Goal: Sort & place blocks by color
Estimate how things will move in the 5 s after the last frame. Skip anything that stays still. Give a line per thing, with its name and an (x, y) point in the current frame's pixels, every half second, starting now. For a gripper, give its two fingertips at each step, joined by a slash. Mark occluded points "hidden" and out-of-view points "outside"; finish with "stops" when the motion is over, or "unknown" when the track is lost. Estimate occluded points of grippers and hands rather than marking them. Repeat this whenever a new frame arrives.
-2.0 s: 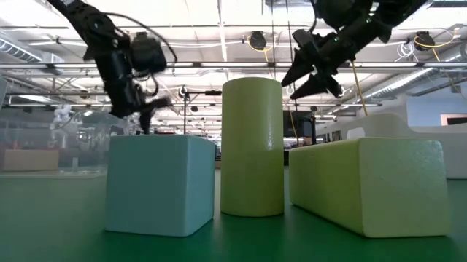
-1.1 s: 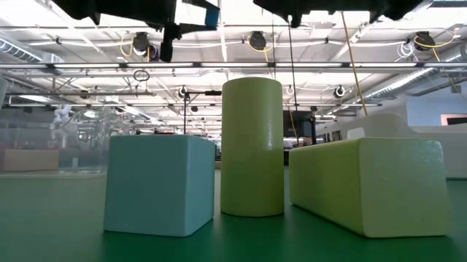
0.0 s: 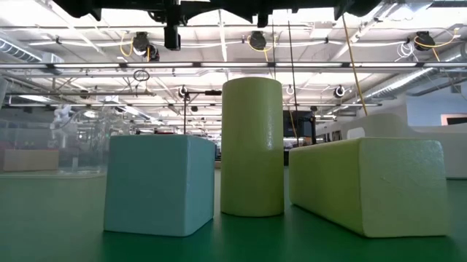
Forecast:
small blue block: hidden hidden (231, 9) (311, 45) (403, 81) (436, 119) hidden hidden hidden hidden hidden
robot's left gripper: (225, 1)/outside (225, 1)/outside (225, 15)/outside (222, 36)/(226, 7) (209, 72)/(219, 46) (209, 67)/(218, 39) (208, 81)/(219, 52) (216, 83)/(229, 49) (218, 53)/(244, 7) (207, 69)/outside (244, 83)/(253, 48)
robot's right gripper: outside/(217, 3) outside outside/(221, 6) (292, 35)/(294, 48) (397, 80)/(402, 89) (423, 122)/(435, 126) (411, 121)/(431, 130) (407, 120)/(409, 129) (395, 112)/(386, 119) (337, 82)/(332, 85) (334, 79)/(329, 82)

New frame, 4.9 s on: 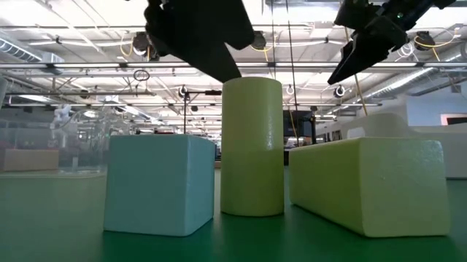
green cylinder: (252, 147) (260, 151) (263, 149) (263, 149) (266, 146) (277, 135) (279, 31) hidden hidden hidden hidden
green rectangular block: (369, 186) (370, 192) (371, 186) (371, 186) (372, 186) (377, 186) (380, 186) stops
robot's left gripper: (241, 84)/(251, 48) (258, 108)/(265, 84) (265, 115)/(274, 98) (275, 113)/(291, 96) (272, 116)/(287, 98) (283, 133)/(293, 125) (285, 25)/(298, 5) outside outside outside outside
robot's right gripper: (334, 79)/(329, 82) (334, 79)/(329, 82) (333, 78)/(328, 82) (333, 78)/(328, 82) (333, 78)/(328, 82) (333, 78)/(329, 82) (332, 78)/(328, 82) (321, 67)/(322, 76) (312, 55)/(318, 71) stops

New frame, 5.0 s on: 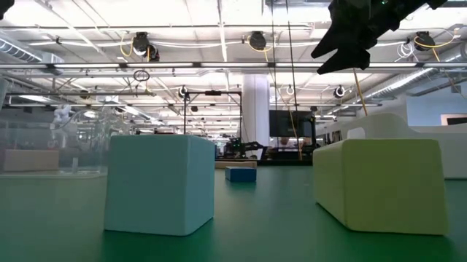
robot's left gripper: outside outside outside outside (182, 27)/(200, 10) (202, 56)/(214, 48) (216, 69)/(219, 68) (194, 81)/(194, 81) (167, 69)/(167, 69) (140, 33)/(143, 29) (126, 15)/(129, 9)
robot's right gripper: (312, 55)/(318, 71) (311, 60)/(317, 73) (310, 65)/(317, 76) (310, 69)/(318, 79) (301, 72)/(313, 83) (295, 83)/(305, 97) (282, 65)/(292, 81) (266, 74)/(278, 89) (240, 93)/(253, 106) (221, 123)/(237, 133) (217, 150)/(234, 156)

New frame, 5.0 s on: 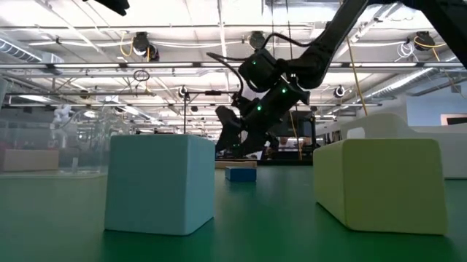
long wooden plank: (227, 164) (227, 164) (225, 165) (230, 163) (221, 108) (232, 85) (242, 63) (245, 46) (246, 31) (248, 15) (235, 21)
short wooden block: (246, 165) (246, 165) (250, 165) (256, 165) stops
robot's left gripper: (126, 15)/(129, 9) (125, 15)/(128, 8) (125, 15)/(128, 9) (125, 15)/(128, 8) (137, 24)/(143, 17) (158, 58)/(170, 53) (194, 46)/(209, 33) (223, 17)/outside (225, 14)/outside (223, 18)/outside (233, 5)/outside
robot's right gripper: (217, 150)/(234, 156) (219, 164)/(232, 165) (229, 174)/(239, 174) (234, 169)/(240, 169) (225, 107)/(229, 108) (240, 81)/(243, 79) (250, 73)/(252, 71) (260, 28)/(262, 27) (258, 20)/(261, 19) (257, 16)/(260, 16) (252, 5)/(255, 7)

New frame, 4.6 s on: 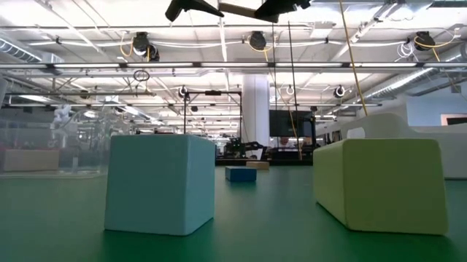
long wooden plank: (248, 12) (232, 24) (217, 35) (169, 48) (98, 58) (84, 100) (75, 146) (73, 165) stops
robot's left gripper: (225, 17)/outside (235, 2)/outside (233, 8)/(236, 2) (162, 42)/(166, 39) (97, 52)/(103, 51) (85, 89)/(95, 87) (37, 89)/(57, 90) (28, 87)/(48, 89) (30, 87)/(50, 89) (30, 87)/(50, 89) (39, 89)/(59, 90)
robot's right gripper: (257, 15)/(259, 15) (252, 6)/(255, 8) (257, 16)/(262, 16) (273, 61)/(283, 63) (258, 108)/(271, 115) (254, 148)/(268, 153) (253, 157)/(268, 161) (256, 160)/(270, 161) (252, 156)/(266, 158) (256, 176)/(268, 174) (259, 167)/(264, 167)

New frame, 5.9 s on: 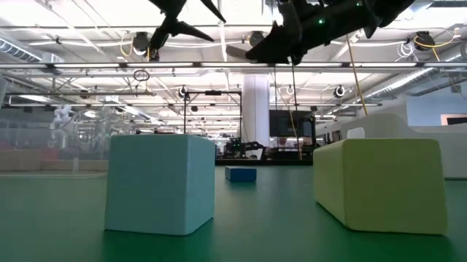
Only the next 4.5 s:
short wooden block: (242, 54) (239, 46) (239, 44) (214, 38) (189, 33) (115, 29) (81, 65) (54, 107) (38, 157) (35, 167)
robot's left gripper: (215, 40)/(226, 22) (234, 51)/(244, 34) (239, 47)/(242, 41) (237, 49)/(240, 44) (227, 47)/(231, 41) (123, 37)/(130, 32) (62, 77)/(72, 76) (60, 101)/(73, 100) (58, 110)/(72, 111) (65, 97)/(78, 96)
robot's right gripper: (248, 56)/(250, 60) (245, 48)/(248, 52) (245, 48)/(248, 51) (254, 52)/(260, 60) (304, 50)/(307, 61) (311, 58)/(313, 68) (294, 86)/(299, 91) (333, 121)/(341, 120) (359, 131)/(366, 129) (357, 133)/(372, 133)

